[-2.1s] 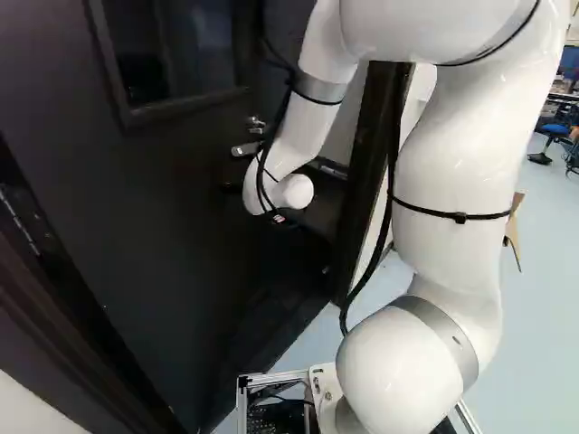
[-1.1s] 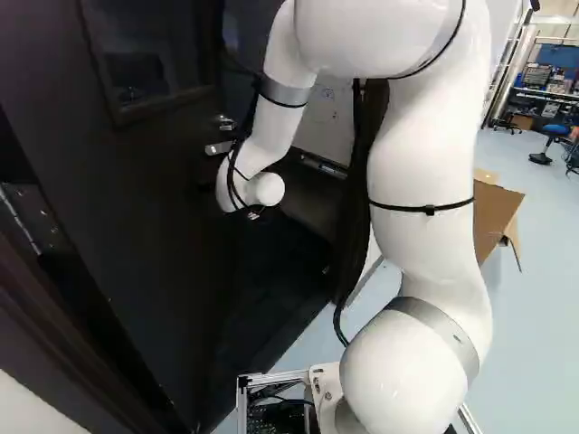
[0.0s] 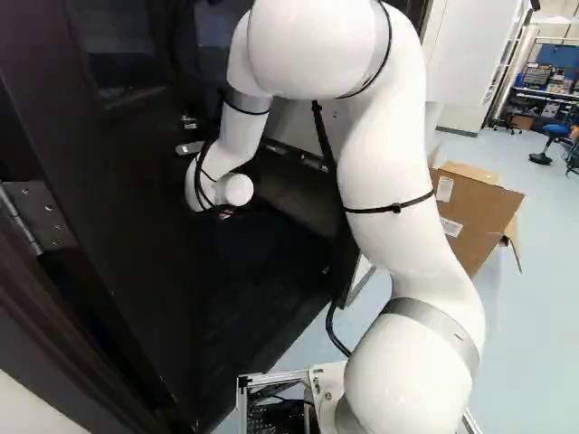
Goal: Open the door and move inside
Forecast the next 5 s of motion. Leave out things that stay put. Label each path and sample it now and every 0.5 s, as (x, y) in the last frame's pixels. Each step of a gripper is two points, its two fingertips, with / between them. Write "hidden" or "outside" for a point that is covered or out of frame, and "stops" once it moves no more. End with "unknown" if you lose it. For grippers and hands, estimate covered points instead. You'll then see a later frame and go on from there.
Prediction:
dark door with window: (119, 177) (110, 179) (100, 183) (89, 188) (77, 198) (69, 208) stops
robot's right gripper: (177, 181)/(212, 172) (162, 182)/(198, 172) (145, 183)/(182, 172) (127, 186)/(165, 173) (107, 190)/(146, 174) (99, 191)/(138, 174) (100, 191)/(139, 174) (104, 191)/(143, 174) (118, 190)/(156, 174) (134, 189)/(170, 173) (148, 187)/(184, 173)

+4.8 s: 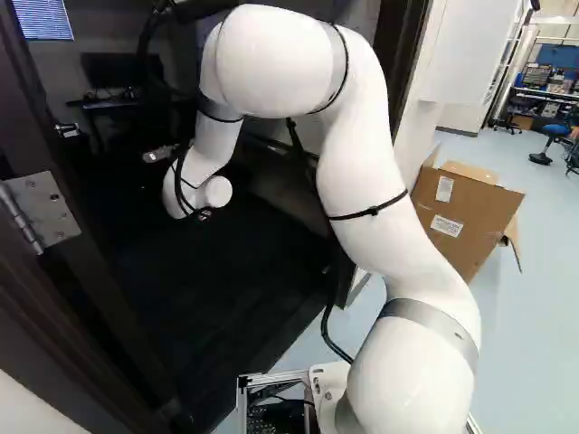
dark door with window: (68, 211) (68, 211) (68, 211) (68, 211) (68, 211) (68, 211) (68, 211) (68, 211) (68, 211) (69, 209) (75, 202)
robot's right gripper: (143, 188)/(179, 173) (149, 187)/(185, 173) (159, 184)/(194, 171) (181, 179)/(215, 167) (213, 174)/(247, 165) (251, 177)/(286, 171) (278, 185)/(314, 181) (293, 193)/(332, 190) (299, 196)/(338, 195) stops

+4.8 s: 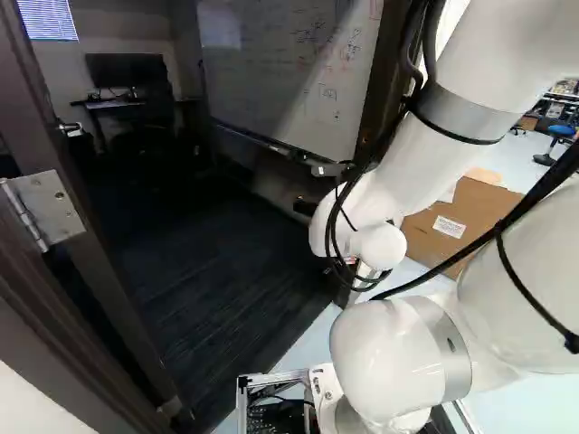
dark door with window: (70, 206) (83, 195) (97, 183) (113, 174) (130, 169) (134, 171) (133, 178) (123, 195) (111, 216) (107, 221) (105, 225)

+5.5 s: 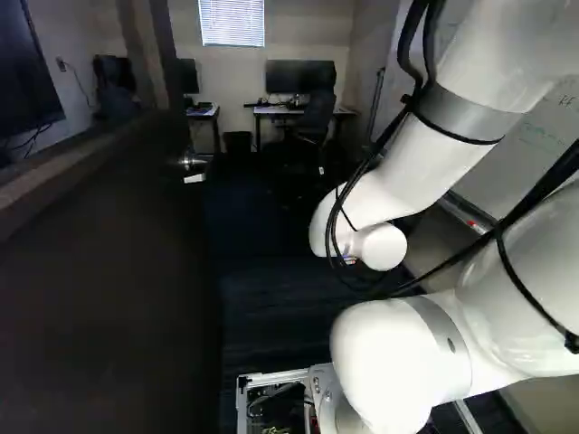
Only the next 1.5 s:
dark door with window: (103, 228) (99, 231) (95, 234) (91, 239)

